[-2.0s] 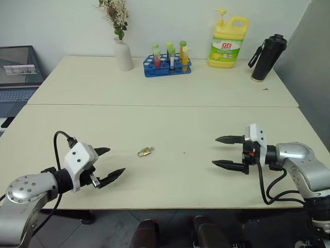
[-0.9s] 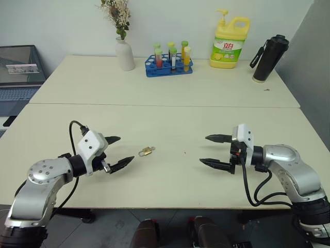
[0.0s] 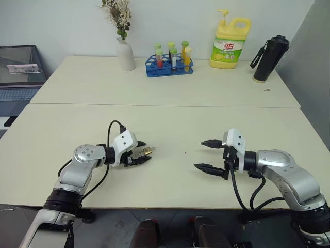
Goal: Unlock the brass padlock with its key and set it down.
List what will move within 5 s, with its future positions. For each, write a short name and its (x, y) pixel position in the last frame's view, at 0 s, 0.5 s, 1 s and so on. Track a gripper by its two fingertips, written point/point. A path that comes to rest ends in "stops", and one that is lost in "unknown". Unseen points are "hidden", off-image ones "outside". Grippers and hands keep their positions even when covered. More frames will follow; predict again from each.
brass padlock: (146, 151) (150, 153) (177, 145) (186, 143) stops
small silver key: (153, 149) (158, 151) (186, 145) (194, 144) (196, 145) (197, 145) (197, 145) (196, 146) (195, 146) (195, 146) hidden
left gripper: (146, 144)/(152, 157) (154, 149)/(155, 157) (182, 141)/(181, 149) (191, 138)/(188, 146) (192, 139)/(189, 147) (193, 139)/(190, 148) (193, 140)/(191, 148) (192, 141)/(189, 149) (192, 140)/(189, 148) (191, 140)/(189, 148) (188, 139)/(187, 151)
right gripper: (201, 143)/(193, 165) (204, 148)/(198, 170) (213, 149)/(204, 169) (203, 140)/(194, 157) (196, 141)/(192, 151) (195, 144)/(194, 146) (195, 144)/(194, 146) (193, 145)/(193, 147) (200, 142)/(197, 151) (190, 140)/(187, 151) (187, 141)/(185, 149)

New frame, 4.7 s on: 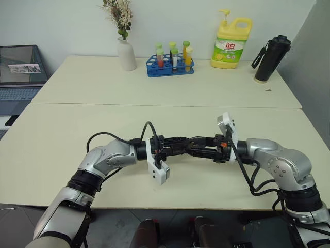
left gripper: (191, 140)/(189, 148) (187, 138)/(186, 153) (183, 136)/(184, 158) (176, 123)/(178, 134) (176, 129)/(178, 131) (180, 143)/(181, 145) (179, 143)/(179, 145) (181, 142)/(182, 144) (184, 139)/(185, 141) (181, 132)/(181, 134) (179, 134)/(180, 136)

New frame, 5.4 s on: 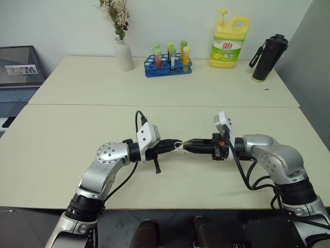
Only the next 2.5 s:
brass padlock: (183, 146) (182, 145) (183, 145) (186, 145) (190, 147) (187, 154)
left gripper: (181, 141)/(183, 143) (181, 143)/(182, 145) (183, 143)/(183, 145) (182, 140)/(182, 142) (165, 149)/(166, 159) (162, 151)/(164, 180)
right gripper: (184, 142)/(183, 148) (184, 142)/(182, 149) (184, 142)/(182, 149) (185, 143)/(183, 149) (190, 145)/(188, 151) (188, 152)/(186, 157)

